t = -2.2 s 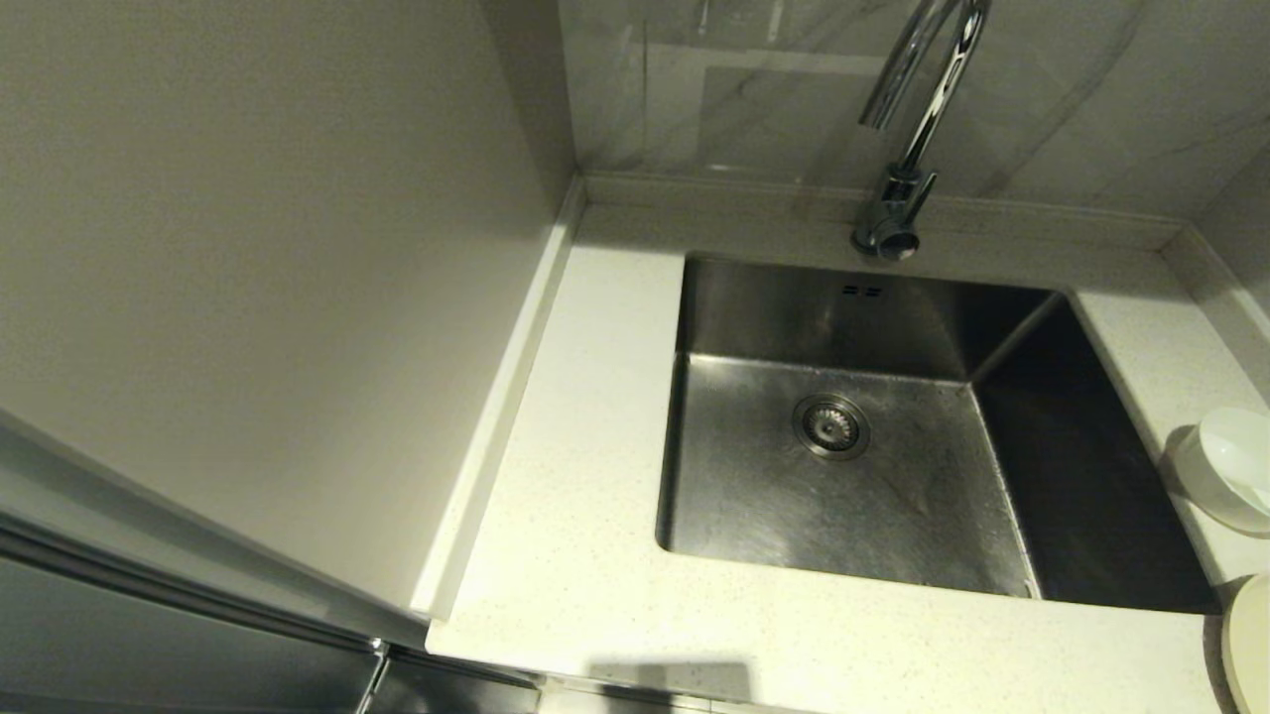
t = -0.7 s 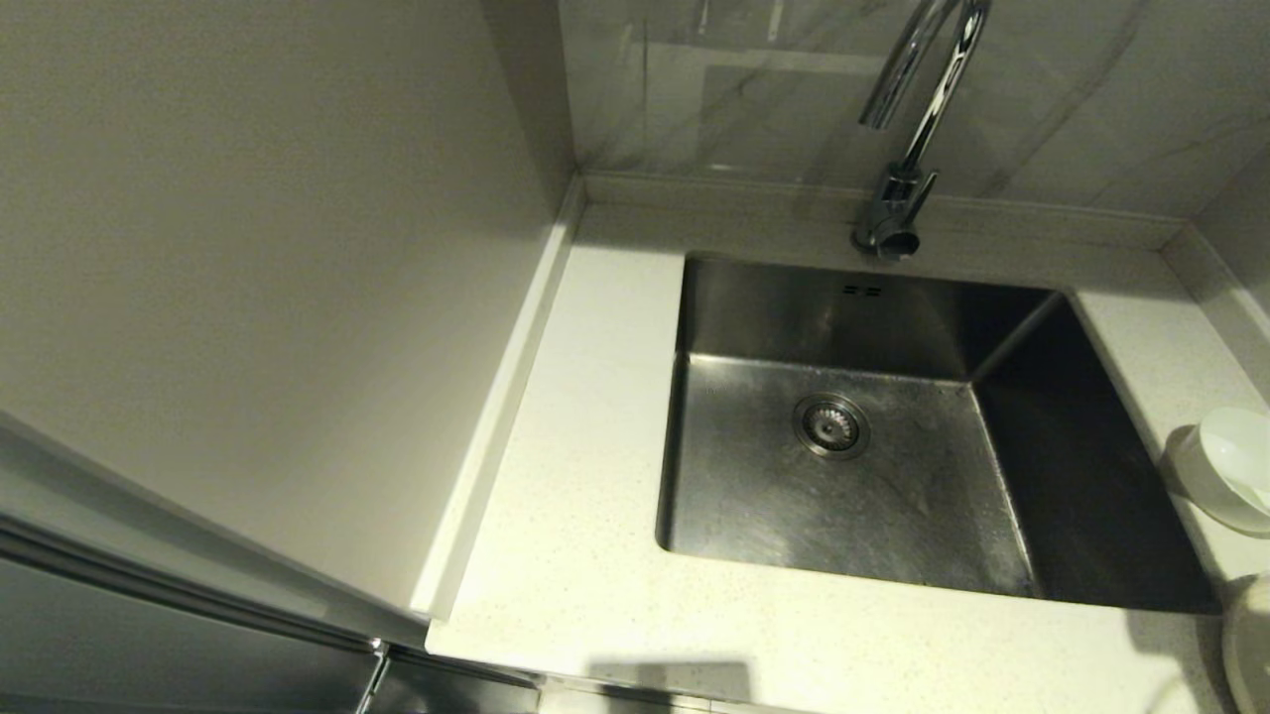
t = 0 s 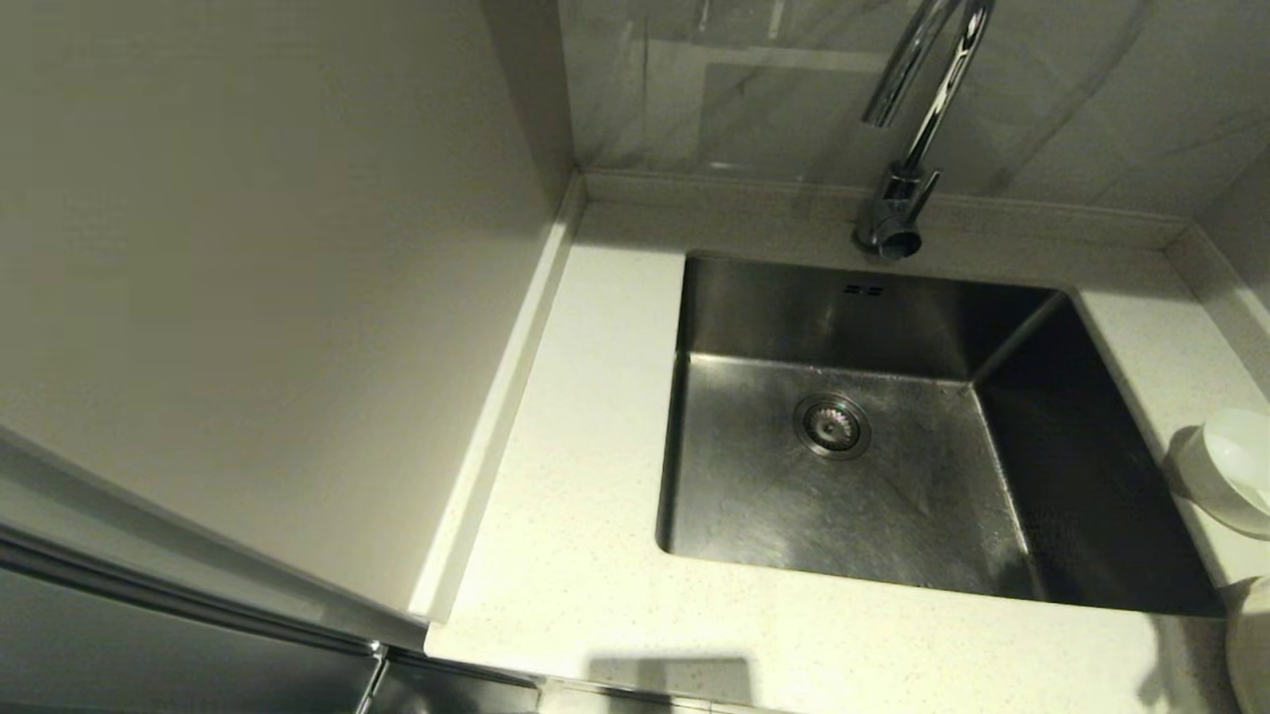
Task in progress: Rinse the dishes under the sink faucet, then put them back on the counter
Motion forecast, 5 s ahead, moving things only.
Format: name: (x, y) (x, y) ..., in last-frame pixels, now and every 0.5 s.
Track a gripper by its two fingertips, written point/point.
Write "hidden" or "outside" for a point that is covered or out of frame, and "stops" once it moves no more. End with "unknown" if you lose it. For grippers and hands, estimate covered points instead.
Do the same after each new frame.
robot's right gripper: outside outside outside outside outside outside outside outside outside (1261, 618)/outside (1209, 587)/outside

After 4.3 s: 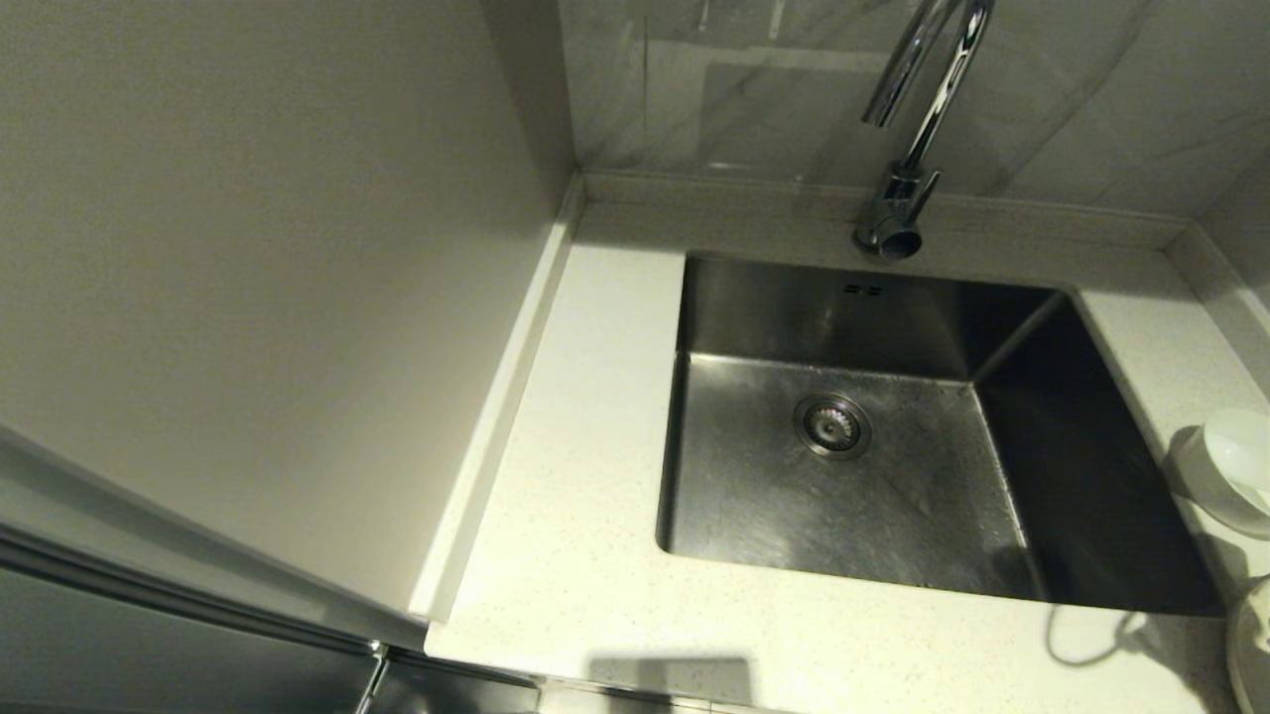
beige plate: (1254, 647) (1254, 647) (1254, 647) (1254, 647) (1254, 647) hidden hidden hidden hidden (1209, 443) (1090, 435)
robot's right gripper: outside (1216, 591)/outside (1201, 580)/outside (1190, 580)/outside (1223, 597)/outside outside outside outside outside (1151, 468)/(1157, 466) (995, 435)/(999, 433)

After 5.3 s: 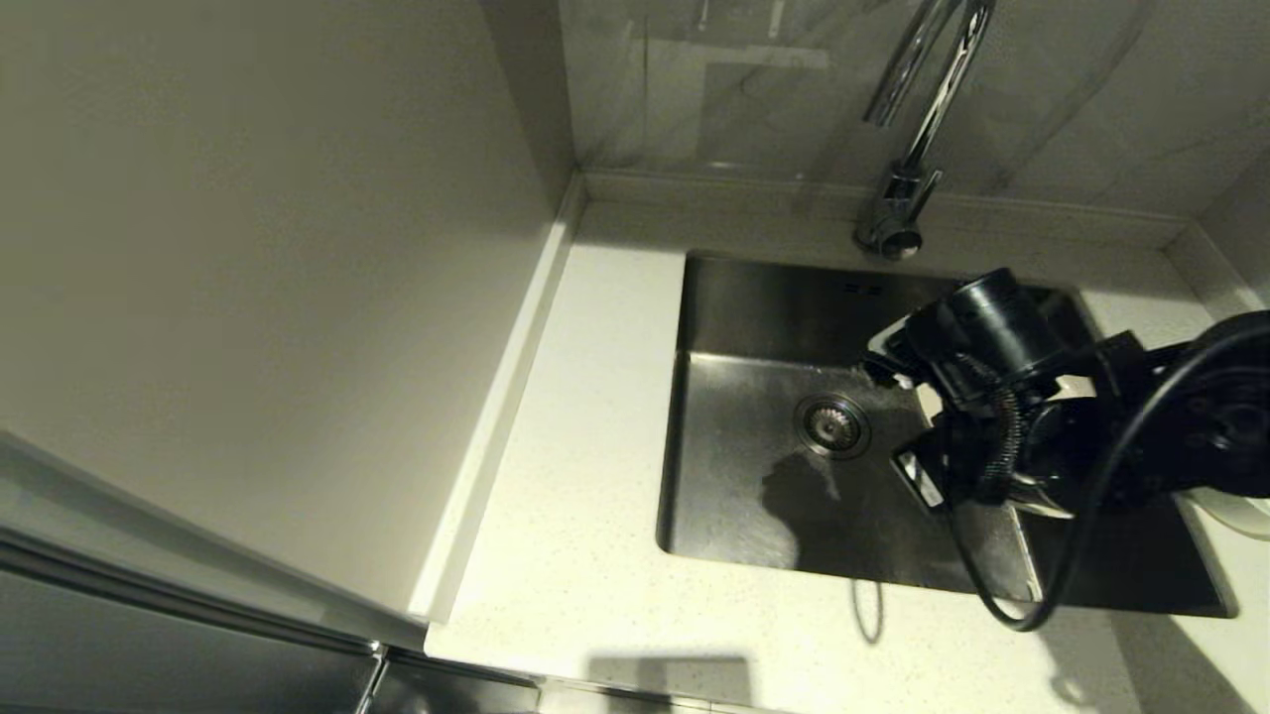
beige plate: (1014, 432) (961, 444) (947, 440) (934, 450) (926, 456) stops
robot's right gripper: (934, 441)/(937, 439) (881, 461)/(883, 459) (871, 445)/(874, 444) (860, 455)/(863, 454) (849, 458)/(878, 449) (860, 434)/(919, 417) (1040, 374)/(1089, 365) outside outside stops

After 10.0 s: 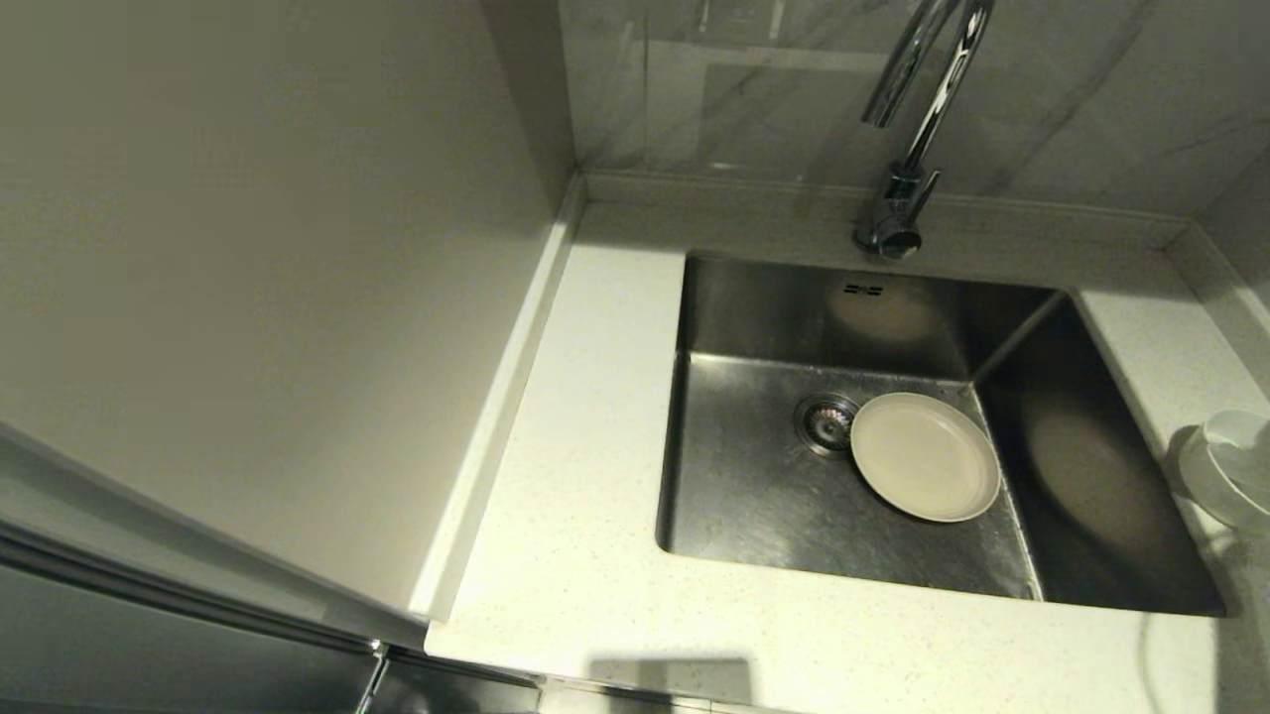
white soup spoon: (1252, 492) (1247, 485) (1243, 479) (1245, 481) (1249, 484) (1250, 476) (1254, 450) hidden hidden (1204, 276) (1067, 302)
robot's right gripper: outside outside outside outside outside outside outside outside outside (1225, 382)/(1233, 380) (1071, 371)/(1079, 370)

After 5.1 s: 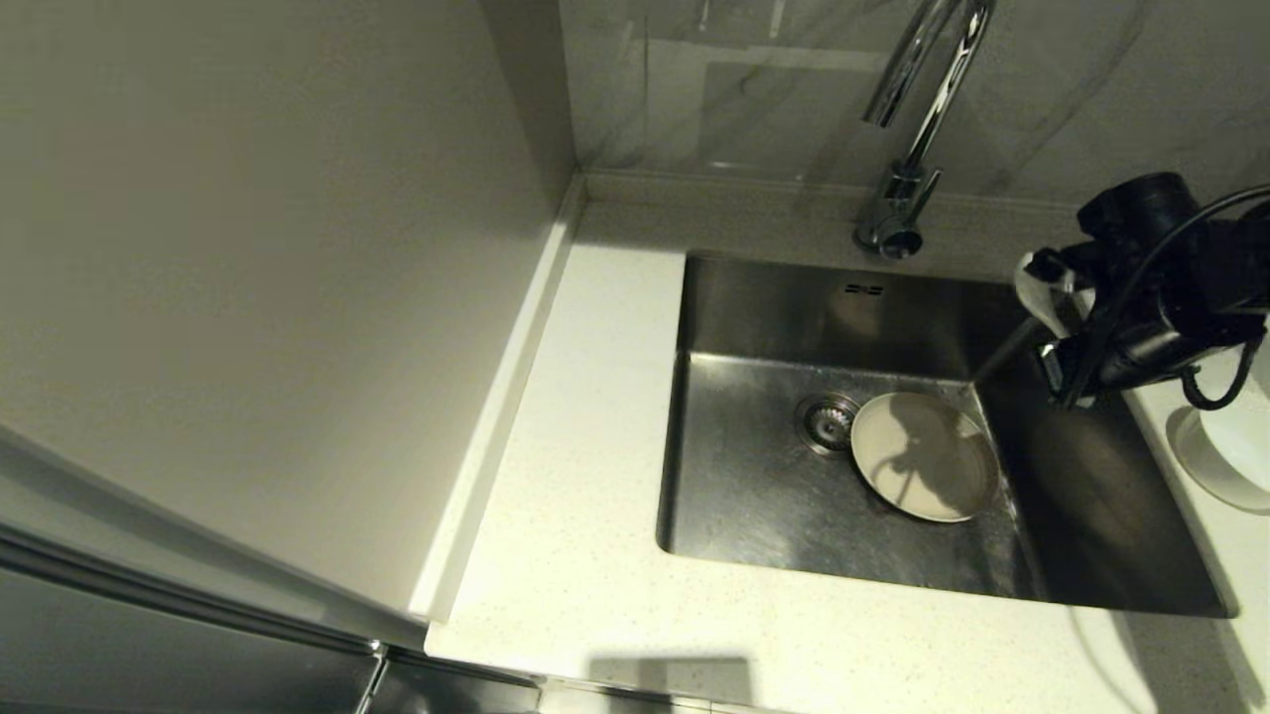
white soup spoon: (1048, 305) (980, 385) (949, 418) (924, 429) (908, 436) (895, 442) stops
robot's right gripper: (1063, 384)/(1071, 383) (1001, 455)/(1007, 454) (970, 473)/(976, 472) (956, 465)/(962, 463) (950, 466)/(961, 463) (934, 461)/(985, 450) (976, 391)/(1059, 376) (1263, 358)/outside outside outside outside

